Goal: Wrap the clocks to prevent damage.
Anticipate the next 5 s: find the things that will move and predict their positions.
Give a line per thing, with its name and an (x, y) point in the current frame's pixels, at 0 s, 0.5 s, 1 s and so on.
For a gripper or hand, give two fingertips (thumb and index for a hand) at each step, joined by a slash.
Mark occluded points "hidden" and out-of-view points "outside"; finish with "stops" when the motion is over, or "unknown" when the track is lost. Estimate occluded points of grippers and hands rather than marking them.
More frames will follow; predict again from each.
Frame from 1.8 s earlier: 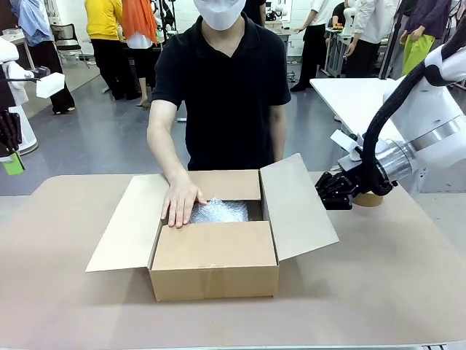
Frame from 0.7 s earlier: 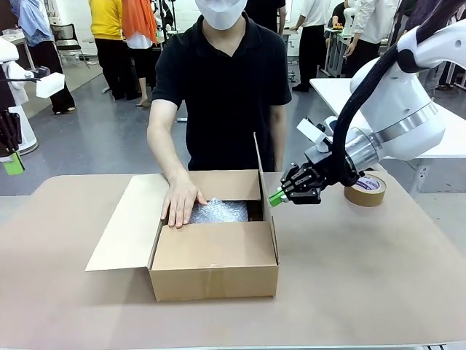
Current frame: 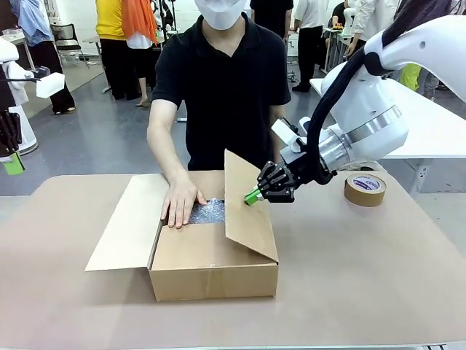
hand on the left: (206, 203)/(186, 223) (207, 205)/(186, 225) (196, 149)/(190, 160) outside outside outside outside outside outside outside outside
robot's left gripper: (18, 173)/(18, 173) (18, 173)/(18, 173) (18, 173)/(18, 173) (18, 173)/(18, 173) (18, 173)/(18, 173) (43, 155)/(43, 155) (57, 149)/(57, 149) (57, 154)/(57, 154) (70, 199)/(70, 199) (98, 220)/(98, 220) (122, 209)/(122, 208)
robot's right gripper: (246, 202)/(246, 202) (240, 213)/(240, 213) stops

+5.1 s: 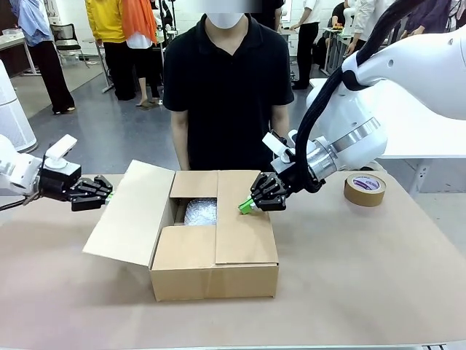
roll of brown packing tape: (365, 190) (365, 190) (365, 190) (365, 190) (365, 190) (364, 189) (342, 184) (291, 170) (240, 157) (218, 159) (217, 171)
hand on the left: outside outside outside outside outside outside (219, 155)/(217, 158) (215, 145)/(215, 147) (211, 134)/(213, 136) (210, 151)/(213, 156) (211, 187)/(213, 195)
hand on the right: outside outside outside outside outside outside (328, 168)/(336, 175) (282, 153)/(288, 160) (236, 137)/(239, 145) (216, 140)/(216, 148) (214, 153)/(211, 162)
robot's left gripper: (125, 204)/(125, 203) (145, 202)/(145, 202) (170, 204)/(170, 204) (177, 209)/(177, 209) stops

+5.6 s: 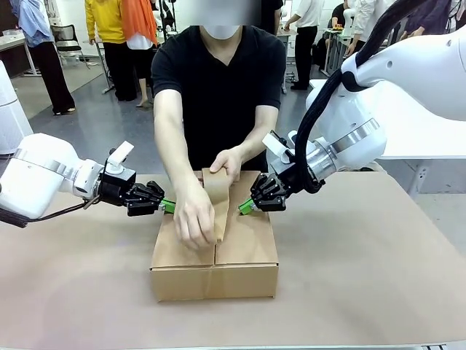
roll of brown packing tape: (216, 186) (213, 194) (214, 188) (214, 174) (215, 160) (216, 156) (214, 151) (215, 156) (216, 163) (225, 164) (265, 161)
hand on the left: (213, 230)/(214, 243) (216, 260)/(218, 275) (224, 258)/(220, 277) (234, 251)/(223, 275) (233, 251)/(224, 275) (233, 251)/(224, 275) (235, 248)/(224, 275) (235, 228)/(225, 253) (236, 205)/(226, 226) (232, 184)/(227, 199) (224, 172)/(229, 179)
hand on the right: (212, 170)/(204, 179) (210, 185)/(195, 187) (210, 175)/(197, 180) (209, 154)/(201, 164) (212, 141)/(203, 151) (213, 136)/(202, 150) (213, 138)/(203, 142) (215, 147)/(205, 147) (216, 158)/(206, 156) (222, 158)/(219, 160) (255, 152)/(264, 158)

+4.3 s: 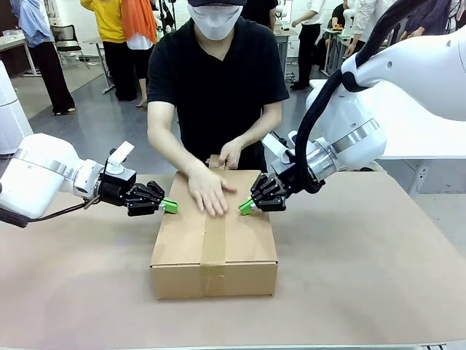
brown cardboard box: (214, 233) (214, 233) (214, 233) (214, 233) (214, 233) (214, 233) (214, 233) (219, 223) (230, 196) (284, 158) (334, 125)
roll of brown packing tape: (217, 168) (236, 159) (339, 173) (366, 180) (369, 185) stops
hand on the left: (236, 190)/(226, 209) (226, 175)/(229, 184) (224, 172)/(229, 179) outside outside outside (159, 165)/(159, 192) (172, 161)/(167, 188) (189, 143)/(180, 167) (233, 123)/(233, 144) (286, 108)/(298, 125)
hand on the right: (217, 164)/(208, 162) (230, 149)/(235, 156) (322, 169)/(335, 166) outside outside outside (269, 164)/(275, 190) (266, 161)/(274, 188) (262, 143)/(273, 162) (284, 116)/(295, 127) (307, 93)/(317, 100)
robot's left gripper: (177, 209)/(177, 209) (177, 209)/(177, 209) (177, 209)/(177, 209) (177, 209)/(177, 209) (176, 208)/(176, 208) (141, 151)/(141, 151) (94, 125)/(94, 125) (98, 127)/(98, 127) (98, 127)/(98, 127) (87, 133)/(101, 119) (80, 130)/(98, 113)
robot's right gripper: (240, 211)/(240, 211) (240, 211)/(240, 211) (240, 211)/(240, 211) (240, 211)/(240, 211) (240, 210)/(240, 210) (281, 151)/(281, 151) (322, 127)/(322, 127) (320, 127)/(320, 127) (320, 127)/(320, 127) (319, 117)/(330, 132) (322, 116)/(338, 134)

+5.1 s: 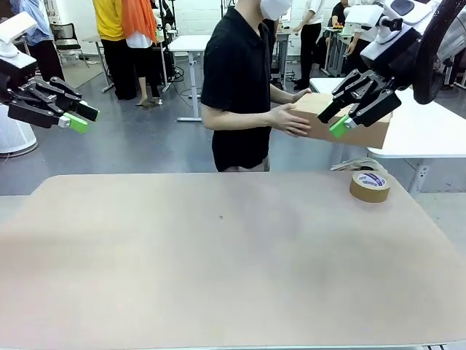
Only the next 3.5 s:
brown cardboard box: (339, 120) (371, 115) (388, 115) (402, 117) (417, 119) stops
hand on the left: (296, 106)/(309, 122) (343, 115)/(349, 126) (361, 116)/(367, 127) (372, 115)/(381, 128) (383, 114)/(394, 130) stops
hand on the right: (309, 90)/(319, 97) (325, 90)/(334, 98) (339, 92)/(348, 100) (353, 94)/(361, 102) (366, 96)/(374, 104) stops
robot's left gripper: (77, 130)/(97, 112) (72, 135)/(95, 116) (67, 138)/(91, 119) (66, 137)/(89, 118) (42, 122)/(61, 101) (43, 120)/(60, 99) (58, 128)/(73, 107) (58, 128)/(73, 107)
robot's right gripper: (322, 117)/(336, 134) (324, 116)/(341, 135) (329, 121)/(345, 139) (337, 116)/(351, 132) (356, 113)/(366, 131) (356, 102)/(365, 123) (360, 109)/(371, 128) (361, 110)/(372, 129)

